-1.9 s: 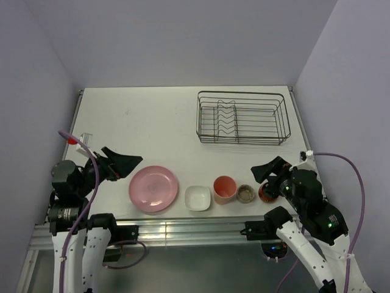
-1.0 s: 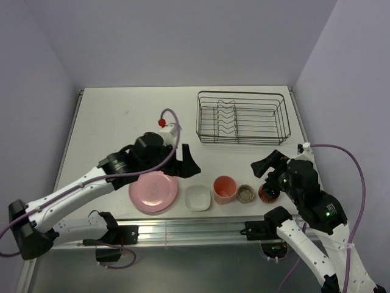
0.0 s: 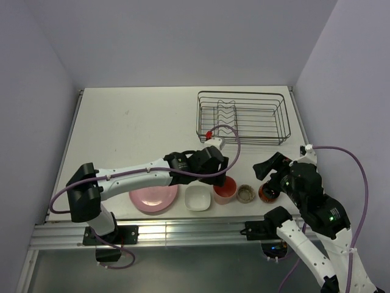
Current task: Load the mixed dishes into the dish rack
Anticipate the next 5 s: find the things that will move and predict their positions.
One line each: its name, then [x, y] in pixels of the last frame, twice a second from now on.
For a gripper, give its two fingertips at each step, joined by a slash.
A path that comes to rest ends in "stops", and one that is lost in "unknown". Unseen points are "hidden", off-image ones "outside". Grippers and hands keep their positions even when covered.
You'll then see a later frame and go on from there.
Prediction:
tall pink cup: [224, 190] [224, 190] [225, 190] [229, 155] [203, 148] [200, 138] [200, 135] stops
robot's left gripper: [209, 175]/[225, 179] [208, 179]/[221, 183] [217, 182]/[217, 182] [222, 150]/[223, 151] [188, 141]/[189, 141] [195, 139]/[195, 139] [196, 137]/[196, 137] [196, 138]/[196, 137] [196, 139]/[196, 138] [196, 139]/[196, 138] [197, 145]/[196, 130]
robot's right gripper: [255, 165]/[271, 174] [255, 166]/[272, 174] [255, 166]/[272, 174] [252, 151]/[271, 158] [228, 155]/[239, 161] [223, 148]/[226, 153] [219, 139]/[221, 145] [218, 136]/[219, 142] [216, 133]/[217, 139] [212, 134]/[212, 140] [210, 135]/[211, 140]

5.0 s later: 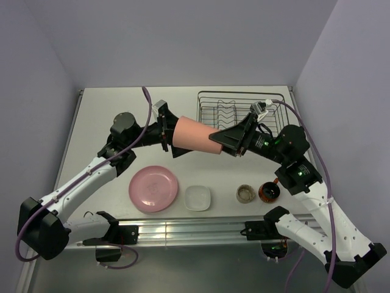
tall pink cup: [198, 135] [208, 121] [252, 89] [270, 100] [273, 107] [272, 108] stops
robot's left gripper: [197, 146]/[196, 129] [168, 146]/[169, 127] [158, 150]/[167, 134] [155, 159]/[167, 145] [154, 158]/[167, 146] [154, 158]/[169, 145] [155, 158]/[169, 145] [157, 157]/[171, 144] [171, 154]/[188, 146] [201, 161]/[221, 160] [225, 172]/[242, 175]
robot's right gripper: [210, 135]/[210, 140] [216, 119]/[222, 126] [250, 84]/[264, 94] [268, 91]/[281, 101] [272, 100]/[284, 109] [267, 102]/[279, 111] [267, 102]/[278, 110] [266, 99]/[280, 109] [267, 98]/[283, 108] [279, 93]/[297, 104] [289, 98]/[308, 114]

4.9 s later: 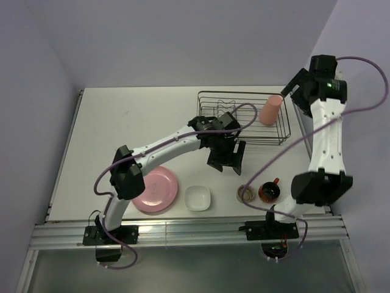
square green bowl with white interior: [197, 198] [197, 198] [197, 198] [197, 198] [197, 198] [198, 198] [202, 187] [208, 166] [214, 145] stops
robot's left gripper: [222, 171]/[240, 174] [240, 178]/[255, 180] [195, 181]/[211, 184] [174, 189]/[188, 190] [181, 192]/[192, 193] [183, 196]/[190, 197] [186, 192]/[186, 192] [201, 150]/[201, 150] [207, 149]/[207, 149] stops
robot's right gripper: [287, 98]/[305, 112] [287, 116]/[304, 134] [273, 129]/[290, 146] [267, 131]/[283, 147] [265, 131]/[281, 146] [264, 131]/[280, 146] [260, 129]/[277, 143] [235, 124]/[248, 136] [219, 127]/[229, 139] [214, 132]/[226, 142] [212, 135]/[223, 143]

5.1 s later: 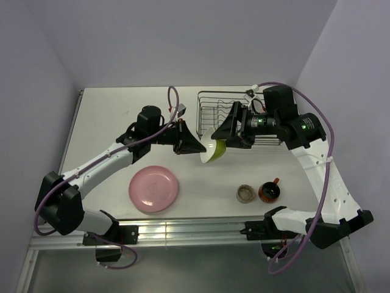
square green bowl with white interior: [213, 145] [211, 148] [211, 148] [213, 145] [216, 141] [227, 131] [245, 113] [254, 110] [258, 117] [256, 119] [255, 119]
robot's left gripper: [206, 150]/[206, 150] [204, 153]/[204, 153] [203, 152]/[203, 152] [200, 156]/[205, 151] [195, 154]/[201, 147] [185, 155]/[193, 147] [181, 158]/[190, 151] [180, 160]/[189, 153] [180, 161]/[189, 154] [179, 162]/[188, 155] [178, 164]/[187, 158]
robot's right gripper: [212, 137]/[223, 144] [213, 142]/[222, 148] [212, 143]/[222, 148] [213, 142]/[223, 147] [215, 140]/[225, 145] [223, 126]/[234, 132] [241, 102]/[254, 107] [248, 105]/[261, 108] [252, 110]/[264, 112] [249, 114]/[261, 115] [248, 113]/[260, 115]

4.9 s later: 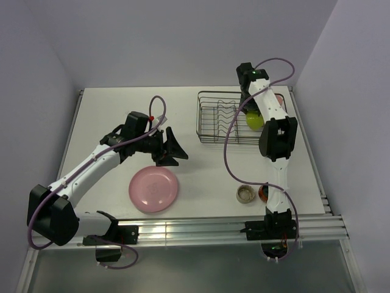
square green bowl with white interior: [255, 119] [254, 118] [248, 119] stops
small speckled beige cup: [246, 193] [246, 193] [246, 193] [246, 193] [246, 193] [246, 193] [246, 194] [239, 192] [226, 165] [219, 154] [215, 151]
robot's left gripper: [178, 164]/[188, 157] [177, 166]/[186, 159] [175, 168]/[185, 161] [184, 169]/[196, 164] [216, 181]/[228, 180] [229, 195]/[241, 195] [232, 195]/[242, 195] [236, 193]/[237, 193] [221, 168]/[222, 168] [217, 157]/[217, 157] [214, 153]/[214, 152]
robot's right gripper: [248, 114]/[260, 115] [247, 112]/[258, 113] [239, 110]/[254, 112] [239, 99]/[256, 104] [258, 126]/[277, 135] [264, 141]/[283, 149] [264, 140]/[283, 148] [260, 145]/[279, 151] [229, 156]/[241, 162] [220, 147]/[224, 154] [220, 147]/[226, 152]

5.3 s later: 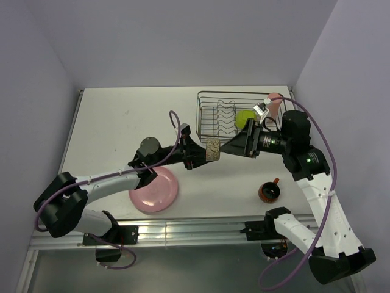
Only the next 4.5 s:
small speckled beige cup: [213, 150] [215, 153] [214, 151] [214, 149] [215, 148] [214, 149] [213, 150] [208, 126] [208, 103] [208, 108]
robot's left gripper: [217, 157]/[216, 156] [219, 160]/[219, 159] [219, 158]/[218, 157] [219, 155]/[218, 154] [220, 156]/[220, 155] [220, 156]/[219, 155] [217, 169]/[213, 151] [193, 163]/[192, 145] [182, 178]/[186, 160] [176, 183]/[179, 165]
robot's right gripper: [220, 148]/[226, 150] [218, 145]/[221, 145] [218, 147]/[219, 145] [216, 150]/[216, 148] [215, 151]/[216, 148] [215, 151]/[215, 148] [213, 152]/[214, 150] [205, 127]/[214, 129] [202, 101]/[216, 104] [203, 111]/[217, 113]

